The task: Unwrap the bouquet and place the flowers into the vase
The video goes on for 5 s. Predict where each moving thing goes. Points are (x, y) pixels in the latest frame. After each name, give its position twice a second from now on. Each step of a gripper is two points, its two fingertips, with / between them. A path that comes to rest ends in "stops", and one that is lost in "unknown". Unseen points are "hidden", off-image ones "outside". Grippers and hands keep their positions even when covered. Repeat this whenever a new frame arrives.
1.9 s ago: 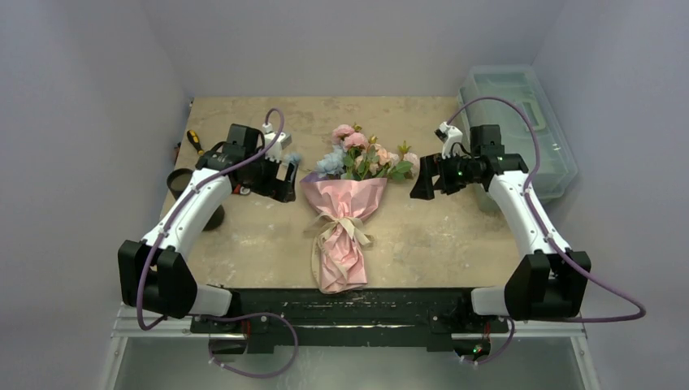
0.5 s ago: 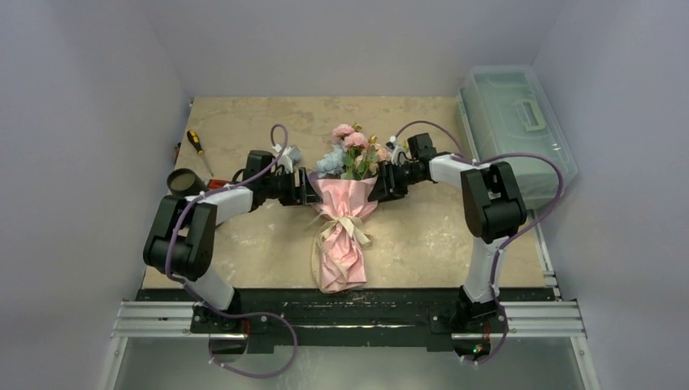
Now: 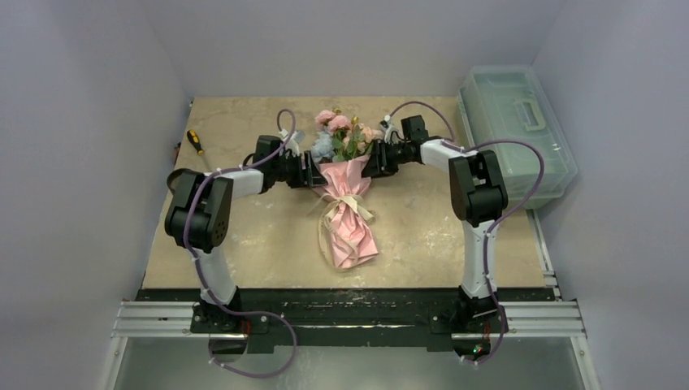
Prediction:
cream ribbon: (342, 218) (341, 211) (341, 211) (341, 211) (341, 211) (341, 211) (341, 209) (340, 206) (341, 202) (342, 197) (350, 183)
robot's left gripper: (316, 183)/(327, 182) (299, 169)/(316, 172) (298, 172)/(308, 190) (309, 179)/(316, 200) (315, 186)/(319, 202) (317, 189)/(317, 191) (307, 188)/(307, 189) (294, 183)/(295, 184) (282, 183)/(283, 184) stops
robot's right gripper: (360, 176)/(366, 177) (366, 161)/(378, 160) (355, 189)/(365, 187) (349, 204)/(359, 203) (348, 199)/(350, 199) (349, 198)/(349, 198) (359, 189)/(360, 189) (383, 194)/(383, 193) (395, 193)/(395, 193) (402, 173)/(403, 173) (422, 138)/(422, 138)

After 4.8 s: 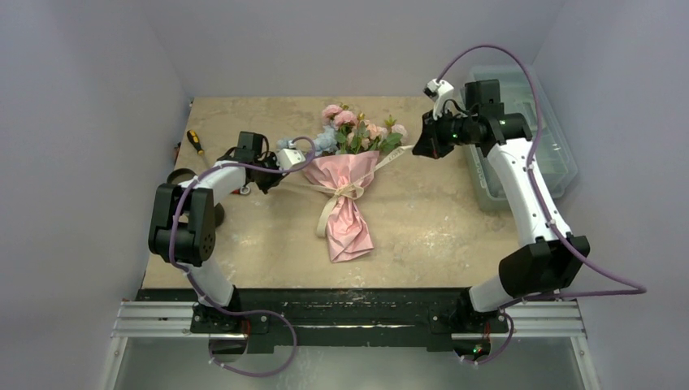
cream ribbon: (343, 189) (364, 171) (385, 153) (398, 145) (407, 153) (402, 157) (393, 158) (373, 170) (346, 191) stops
robot's left gripper: (277, 183)/(278, 184) (277, 186)/(277, 187) (273, 185)/(273, 186) (268, 187)/(268, 188) (262, 184)/(263, 185) (258, 156)/(259, 157) (239, 102)/(241, 102) (229, 106)/(230, 106) (223, 125)/(255, 131) (311, 166)/(319, 190) (332, 183)/(332, 204)
robot's right gripper: (414, 151)/(414, 151) (444, 105)/(444, 105) (482, 78)/(482, 78) (519, 61)/(520, 61) (539, 62)/(540, 62) (543, 70)/(544, 70) (542, 73)/(542, 73) (514, 89)/(514, 89) (460, 137)/(487, 129) (390, 182)/(402, 171) (363, 196)/(374, 188)

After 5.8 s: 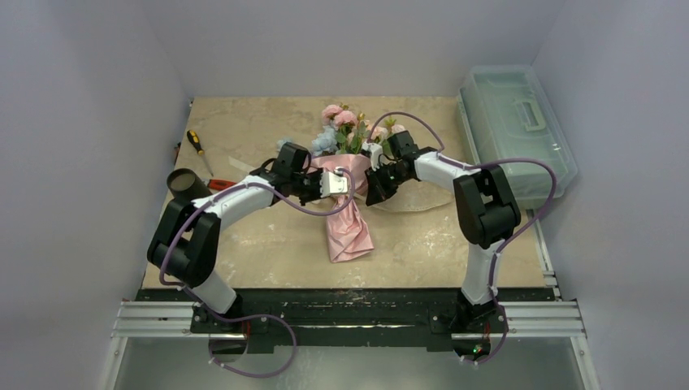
robot's left gripper: (327, 194)/(327, 195) (317, 207)/(317, 208) (317, 205)/(317, 207) (315, 179)/(321, 204) (321, 196)/(329, 214) (316, 193)/(326, 213) (317, 180)/(324, 210) (327, 182)/(332, 213) (332, 185)/(336, 215) stops
robot's right gripper: (367, 204)/(367, 203) (366, 195)/(366, 195) (362, 179)/(370, 173) (361, 178)/(365, 175) (342, 197)/(345, 194) (340, 196)/(344, 192) (339, 194)/(342, 189) (338, 197)/(342, 192) (341, 195)/(342, 194) (348, 195)/(349, 195) (355, 192)/(356, 190)

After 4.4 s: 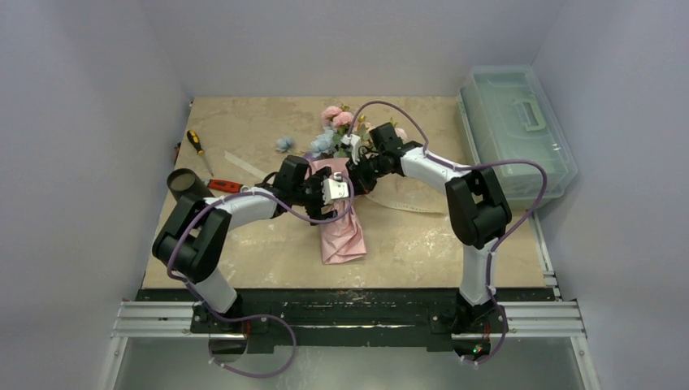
robot's left gripper: (330, 188)/(334, 217) (329, 189)/(333, 218) (329, 189)/(333, 218) (328, 189)/(332, 218) (327, 190)/(332, 217) (325, 183)/(330, 207) (338, 190)/(339, 203) (342, 196)/(342, 203) (336, 195)/(336, 196) (318, 188)/(319, 189) (323, 190)/(326, 203)
robot's right gripper: (347, 195)/(347, 195) (356, 192)/(356, 191) (344, 190)/(348, 184) (337, 194)/(339, 190) (345, 189)/(345, 189) (356, 186)/(356, 185) (355, 189)/(355, 189) (354, 187)/(354, 187) (355, 189)/(355, 189) (365, 188)/(365, 188) (368, 196)/(372, 190)

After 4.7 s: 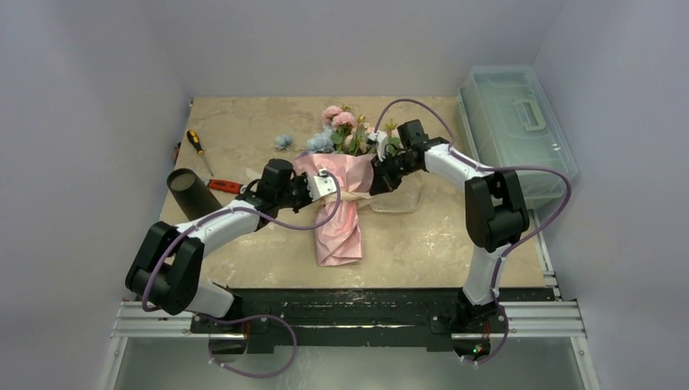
cream ribbon: (344, 194) (344, 195) (344, 195) (344, 195) (344, 195) (338, 194) (333, 194) stops
robot's left gripper: (315, 192)/(315, 194) (333, 190)/(335, 203) (344, 190)/(344, 202) (346, 197)/(346, 203) (341, 189)/(341, 191) (313, 186)/(314, 187) (294, 185)/(300, 194) (344, 183)/(345, 200) (352, 192)/(352, 194) (326, 173)/(327, 175) (280, 159)/(281, 161)
robot's right gripper: (370, 193)/(370, 193) (363, 191)/(369, 184) (351, 188)/(355, 182) (349, 191)/(352, 187) (351, 190)/(353, 187) stops

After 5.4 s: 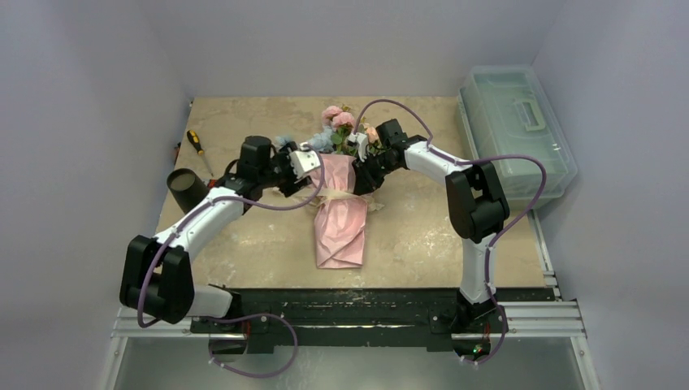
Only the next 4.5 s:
cream ribbon: (328, 196) (328, 196) (328, 195) (320, 183) (321, 150) (315, 151) (305, 181) (302, 190) stops
robot's left gripper: (298, 161)/(307, 181) (349, 180)/(348, 198) (348, 194)/(348, 195) (331, 130)/(332, 132) (336, 45)/(337, 46) (333, 26)/(334, 27) (229, 69)/(231, 69) (227, 91)/(228, 91) (233, 100)/(234, 100) (234, 99)/(235, 99)
robot's right gripper: (353, 195)/(355, 193) (353, 194)/(355, 192) (353, 194)/(355, 192) (351, 192)/(354, 189) (351, 175)/(358, 165) (353, 162)/(361, 148) (340, 178)/(347, 164) (296, 201)/(300, 187) (277, 200)/(281, 189) (277, 208)/(281, 197)

